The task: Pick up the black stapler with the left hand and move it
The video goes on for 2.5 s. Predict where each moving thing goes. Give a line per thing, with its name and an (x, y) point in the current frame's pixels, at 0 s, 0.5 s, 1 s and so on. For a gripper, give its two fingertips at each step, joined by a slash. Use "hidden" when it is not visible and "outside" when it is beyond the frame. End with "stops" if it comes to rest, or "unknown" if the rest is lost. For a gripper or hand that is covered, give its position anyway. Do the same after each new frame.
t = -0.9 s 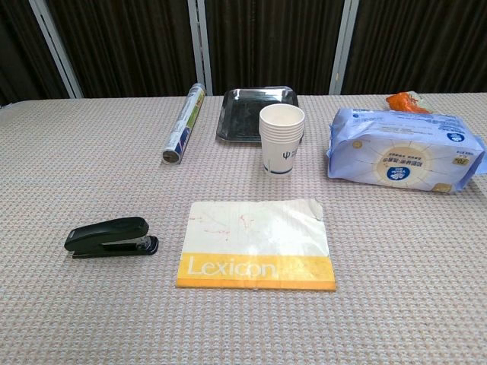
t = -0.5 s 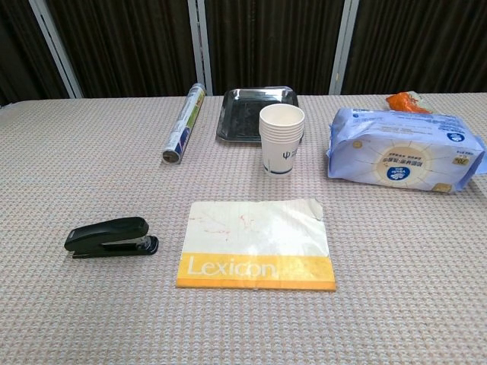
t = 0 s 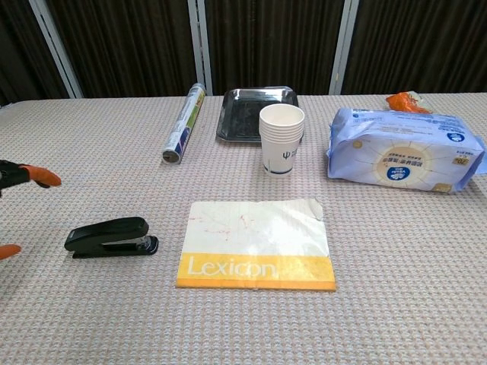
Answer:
black stapler: (111, 238) (111, 240) (111, 239) (132, 222) (193, 233) (229, 239)
gripper: (21, 249)/(61, 182) (77, 253)/(97, 212) (104, 249)/(111, 224) (129, 232)/(134, 209) (191, 241)/(195, 219) (229, 245)/(238, 222)

